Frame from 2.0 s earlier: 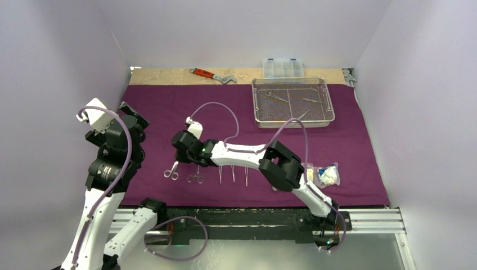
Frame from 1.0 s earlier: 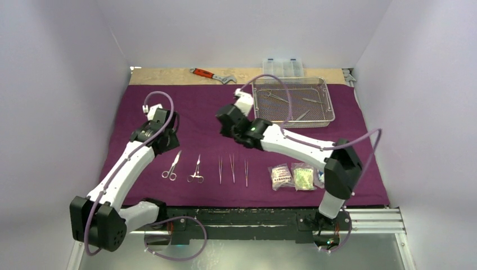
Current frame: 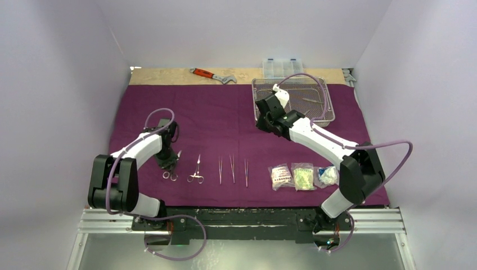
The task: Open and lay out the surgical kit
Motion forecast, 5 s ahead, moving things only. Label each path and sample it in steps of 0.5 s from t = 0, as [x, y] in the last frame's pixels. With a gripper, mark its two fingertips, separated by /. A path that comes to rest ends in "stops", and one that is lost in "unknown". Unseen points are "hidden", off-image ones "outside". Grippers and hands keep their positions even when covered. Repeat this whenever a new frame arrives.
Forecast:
steel ring-handled forceps: [276, 97] [276, 97] [276, 97] [276, 97] [276, 97] [276, 98] [275, 98] [276, 97] [273, 90] [255, 92] [224, 105]
robot's left gripper: [169, 169]/[169, 169] [171, 170]/[171, 170] [170, 168]/[170, 168] [169, 132]/[175, 128] [172, 123]/[181, 118] [173, 122]/[182, 118] [173, 122]/[182, 118] [182, 117]/[191, 114] [204, 103]/[218, 96] [218, 95]/[230, 89] [216, 102]/[222, 97]
robot's right gripper: [259, 124]/[259, 124] [259, 124]/[259, 124] [260, 122]/[260, 123] [275, 94]/[285, 97] [273, 92]/[281, 89] [275, 100]/[281, 97] [278, 100]/[278, 99] [279, 99]/[279, 99] [276, 89]/[277, 89] [251, 92]/[251, 92] [229, 108]/[229, 108]

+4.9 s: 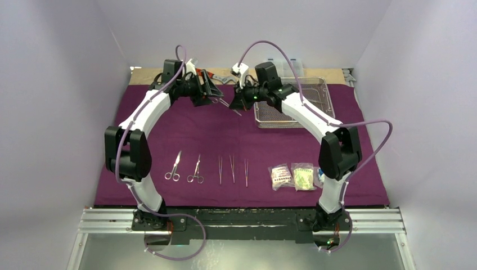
steel ring-handled forceps: [225, 104] [220, 107] [211, 90] [201, 80] [194, 76] [192, 76] [179, 102] [163, 135] [153, 162] [155, 167] [155, 166]
robot's left gripper: [215, 101]/[223, 95] [221, 102]/[221, 102] [206, 78]/[206, 78] [192, 68]/[192, 68] [185, 66]/[185, 66] [183, 75]/[184, 71] [145, 106]/[159, 91] [127, 117]/[144, 101] [129, 120]/[147, 106] stops
robot's right gripper: [230, 106]/[230, 106] [226, 112]/[226, 111] [231, 79]/[241, 86] [217, 76]/[218, 88] [205, 67]/[204, 75] [202, 71]/[202, 71] [199, 78]/[199, 78] [163, 139]/[163, 139] [149, 150]/[149, 150] [150, 157]/[153, 155] [152, 151]/[163, 144]

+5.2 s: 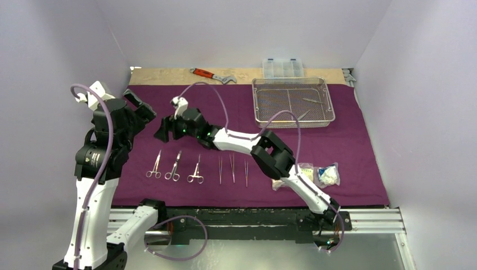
slim steel scalpel handle: [301, 117] [301, 117] [301, 117] [301, 117] [301, 116] [302, 112] [304, 107] [294, 96] [261, 94] [235, 114] [235, 123]
robot's left gripper: [130, 121]/[147, 107] [136, 111]/[157, 99] [152, 108]/[175, 102] [163, 88]/[184, 83] [167, 81]/[187, 76] [165, 78]/[186, 73] [166, 77]/[187, 72] [168, 79]/[188, 74] [169, 80]/[189, 75] [169, 83]/[189, 78] [170, 92]/[189, 87]
robot's right gripper: [155, 135]/[167, 129] [215, 68]/[232, 67] [296, 79]/[310, 84] [303, 103]/[308, 106] [299, 115]/[303, 118] [301, 117]/[302, 117] [304, 112]/[305, 112] [302, 95]/[303, 96] [259, 82]/[260, 83] [234, 112]/[235, 112] [233, 120]/[235, 120]

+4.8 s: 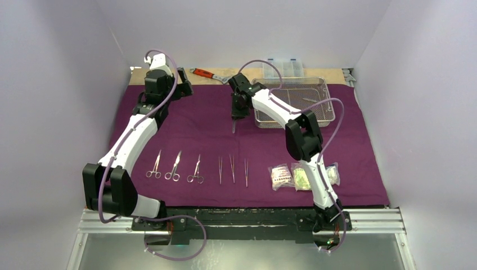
robot's right gripper: [233, 118]/[235, 118] [232, 123]/[236, 124] [244, 86]/[256, 88] [306, 80]/[314, 84] [305, 94]/[308, 95] [307, 94]/[311, 97] [311, 104]/[312, 104] [306, 108]/[308, 109] [311, 102]/[315, 105] [309, 108]/[312, 109] [311, 107]/[311, 107]

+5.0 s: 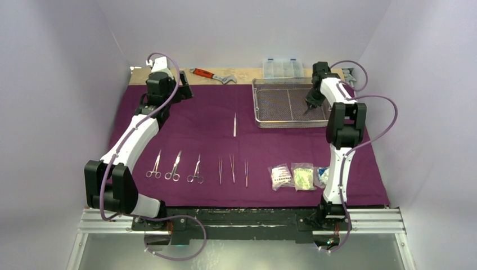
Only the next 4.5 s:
flat steel scalpel handle: [309, 108] [300, 94] [258, 96] [224, 115] [221, 122] [220, 126] stops
robot's left gripper: [169, 92]/[189, 87] [171, 93]/[190, 88] [169, 93]/[188, 87] [165, 96]/[184, 90] [164, 98]/[184, 93] [163, 100]/[183, 94] [159, 101]/[180, 95] [142, 107]/[165, 98] [108, 126]/[133, 111] [77, 148]/[104, 130]
robot's right gripper: [311, 106]/[311, 107] [309, 89]/[309, 89] [248, 89]/[249, 89] [223, 117]/[224, 117] [219, 121]/[221, 121] [213, 123]/[225, 124] [213, 110]/[228, 111] [280, 98]/[304, 103] [332, 113]/[361, 119] [349, 129]/[377, 139]

